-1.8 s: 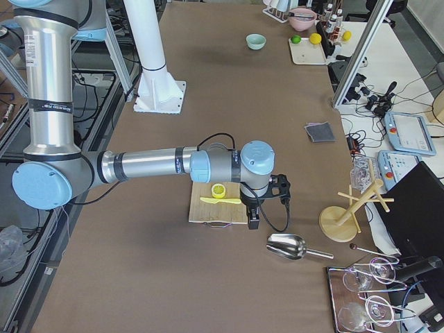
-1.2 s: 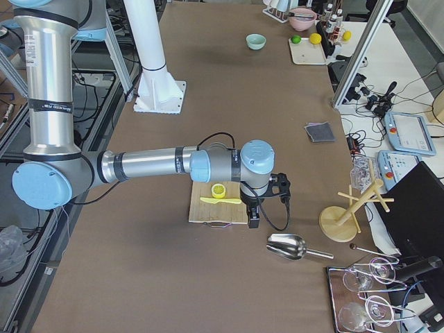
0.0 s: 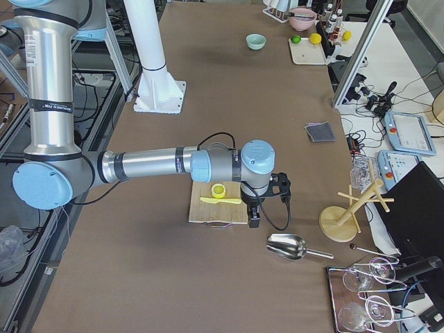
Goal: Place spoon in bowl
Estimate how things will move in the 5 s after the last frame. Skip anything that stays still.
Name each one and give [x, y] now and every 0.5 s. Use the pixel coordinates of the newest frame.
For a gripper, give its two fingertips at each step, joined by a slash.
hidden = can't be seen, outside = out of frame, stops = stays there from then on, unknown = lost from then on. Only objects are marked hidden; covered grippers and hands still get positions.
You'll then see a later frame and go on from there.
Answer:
mint green bowl: [256, 42] [256, 42] [256, 42] [256, 42] [256, 42] [256, 42] [256, 42] [256, 42] [257, 42] [265, 42] [266, 51]
robot's left gripper: outside outside outside outside [259, 1]/[256, 7] [258, 17]/[256, 22] [256, 29]/[254, 34] [255, 34]/[253, 39] [254, 38]/[254, 38] [260, 39]/[260, 39] [265, 45]/[265, 45]
robot's right gripper: [249, 199]/[252, 223] [249, 199]/[252, 223] [249, 197]/[253, 221] [254, 191]/[258, 215] [261, 181]/[267, 203] [260, 176]/[266, 198] [258, 172]/[264, 193] [257, 164]/[263, 184] [256, 161]/[263, 181] [256, 159]/[262, 178] [254, 155]/[259, 174]

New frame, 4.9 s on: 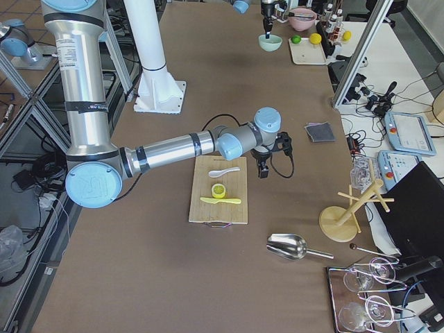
mint green bowl: [270, 43] [256, 70] [249, 82] [243, 90] [242, 91] [241, 92] [241, 92] [241, 92] hidden hidden hidden
white spoon: [223, 172] [223, 172] [223, 172] [223, 172] [223, 172] [223, 172] [223, 172] [223, 172] [227, 161] [233, 145] [240, 129]
robot's left gripper: [266, 40]/[266, 40] [253, 66]/[253, 67] [246, 80]/[246, 80] [241, 85]/[241, 85] [241, 85]/[241, 87] [246, 71]/[247, 77] [250, 64]/[251, 69] [250, 64]/[251, 69] [251, 63]/[251, 69] [253, 60]/[254, 65] [262, 46]/[258, 53]
robot's right gripper: [255, 156]/[260, 175] [251, 152]/[257, 170] [245, 152]/[252, 169] [243, 153]/[250, 169] [243, 153]/[250, 169] [240, 155]/[247, 171] [233, 161]/[240, 176] [229, 165]/[234, 177] [229, 168]/[231, 171] [233, 156]/[234, 159] [246, 128]/[246, 131]

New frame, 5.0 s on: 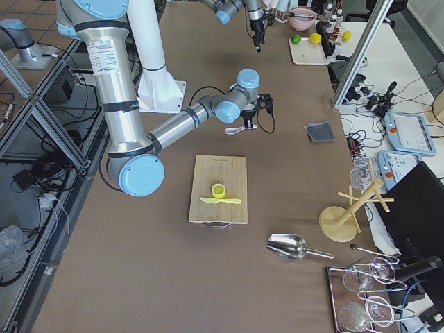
white spoon: [239, 130] [247, 111] [253, 93] [253, 85] [248, 85] [243, 85] hidden hidden hidden hidden [245, 91]
robot's left gripper: [262, 47]/[258, 53] [264, 32]/[260, 40] [260, 21]/[257, 29] [260, 19]/[258, 27] [260, 19]/[258, 27] [260, 20]/[258, 28] [260, 20]/[258, 28] [260, 18]/[257, 26] outside/[255, 5] outside outside
robot's right gripper: [245, 128]/[246, 131] [259, 105]/[260, 108] [264, 88]/[265, 91] [259, 80]/[260, 82] [255, 84]/[256, 86] [247, 82]/[248, 84] [255, 76]/[257, 84] [271, 83]/[276, 96] [275, 131]/[283, 146] [255, 179]/[260, 200] [239, 204]/[238, 228]

